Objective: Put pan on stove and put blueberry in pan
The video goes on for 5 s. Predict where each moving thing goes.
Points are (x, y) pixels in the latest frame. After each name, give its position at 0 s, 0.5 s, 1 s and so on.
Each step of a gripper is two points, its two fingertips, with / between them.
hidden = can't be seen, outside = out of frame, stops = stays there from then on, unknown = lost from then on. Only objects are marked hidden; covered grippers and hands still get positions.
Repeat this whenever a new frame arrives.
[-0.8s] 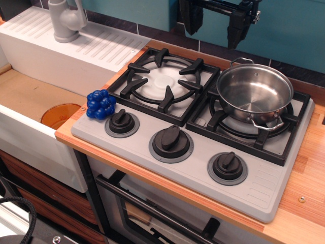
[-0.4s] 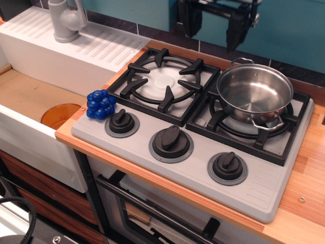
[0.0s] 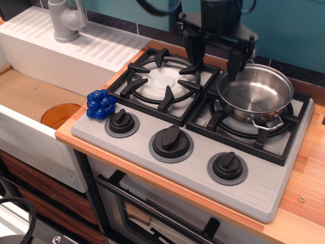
silver metal pan: (255, 94) (255, 94) (254, 94) (243, 85) (226, 69) (210, 53) (185, 35) (173, 44) (168, 56) (168, 64) (169, 68)
black robot gripper: (196, 66)/(232, 80) (197, 81)/(230, 94) (202, 89)/(225, 99) (199, 76)/(211, 82) (187, 56)/(196, 60) (175, 36)/(181, 39) (154, 12)/(158, 14) (146, 25)/(150, 27) (142, 36)/(146, 38) (131, 37)/(146, 44) (128, 31)/(155, 42)

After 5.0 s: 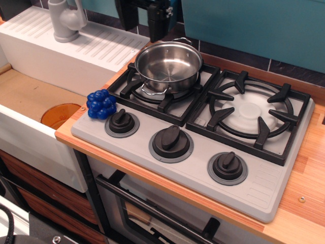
blue toy blueberry cluster: (101, 104) (101, 104) (101, 104) (101, 104) (101, 104) (101, 104) (101, 104) (101, 102) (99, 83) (116, 53) (149, 33)
black robot gripper: (128, 31)/(155, 42) (128, 31)/(154, 43) (92, 40)/(121, 53) (92, 57)/(118, 72) (91, 74)/(116, 91) (89, 86)/(113, 103) (88, 97)/(111, 114) (91, 100)/(111, 115) (89, 81)/(111, 95) (105, 52)/(129, 65) (137, 32)/(162, 44)

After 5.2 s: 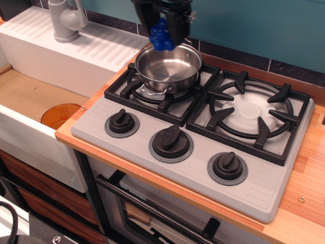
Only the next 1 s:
blue toy blueberry cluster: (164, 35) (156, 60) (154, 65)
black robot gripper: (152, 34)/(177, 46) (155, 29)/(184, 43) (159, 31)/(190, 47)

